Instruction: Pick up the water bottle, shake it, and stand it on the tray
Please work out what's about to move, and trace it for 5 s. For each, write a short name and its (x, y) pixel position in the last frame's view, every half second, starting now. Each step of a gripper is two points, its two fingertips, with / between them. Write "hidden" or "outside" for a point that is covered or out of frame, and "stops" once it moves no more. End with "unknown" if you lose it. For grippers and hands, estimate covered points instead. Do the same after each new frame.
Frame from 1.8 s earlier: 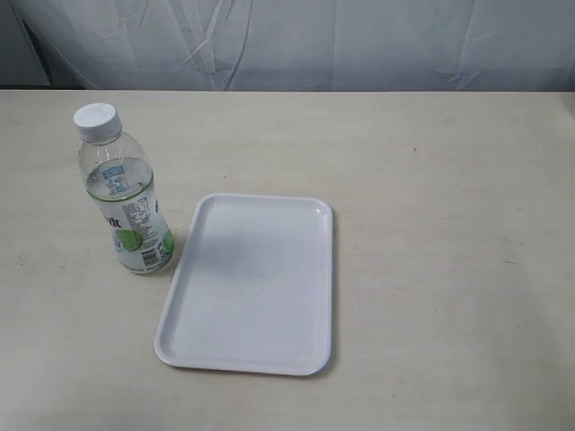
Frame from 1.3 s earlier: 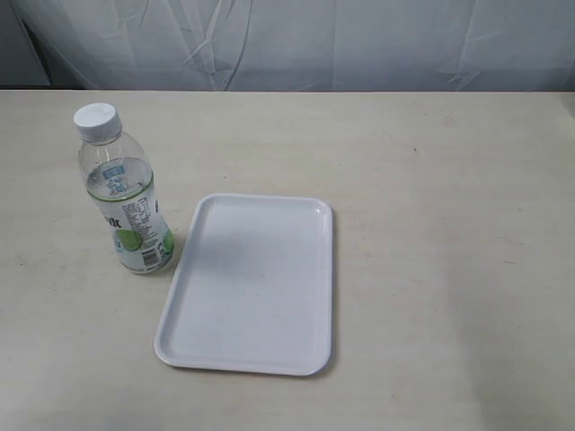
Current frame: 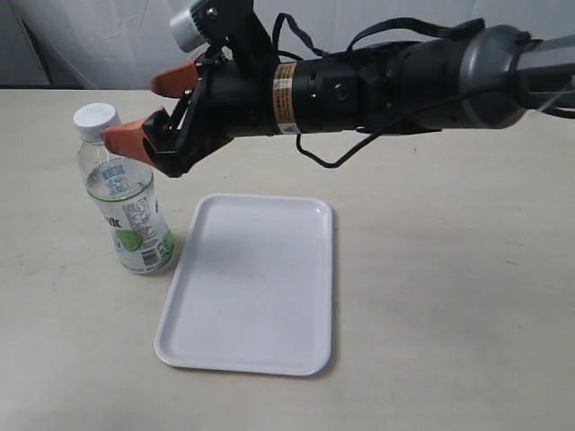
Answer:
clear water bottle with white cap: (124, 195) (124, 195) (124, 195) (121, 189) (131, 138) (197, 57) (260, 148) (247, 72) (226, 4) (206, 183) (223, 150)
robot's right gripper: (106, 140)/(154, 86) (80, 177)/(125, 122) (81, 198)/(126, 146) (81, 204)/(120, 157) (65, 136)/(114, 97) (196, 166)/(253, 127) (239, 190)/(297, 151) (225, 58)/(300, 21) outside (162, 183)/(230, 135) (221, 124)/(289, 95)

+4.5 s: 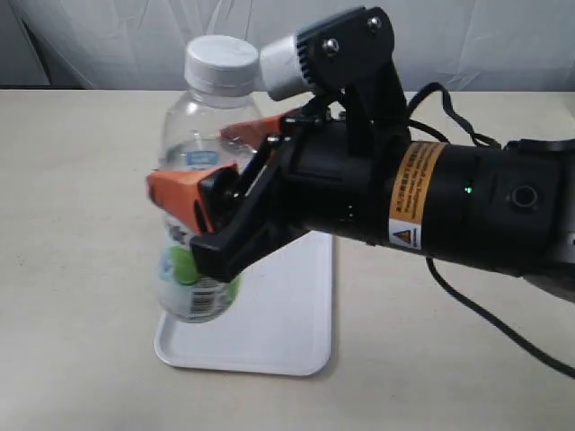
clear water bottle with white cap: (206, 183) (223, 150) (240, 117) (258, 84) (262, 154) (266, 224) stops
robot's right gripper: (162, 183)/(230, 135) (221, 124)/(289, 95) (276, 135)/(336, 101) (215, 71)/(286, 33) (217, 177)/(273, 135) (228, 221)/(277, 184) (229, 224)/(278, 186) (227, 222)/(279, 183) (228, 141)/(291, 95) (400, 55)/(400, 55) outside

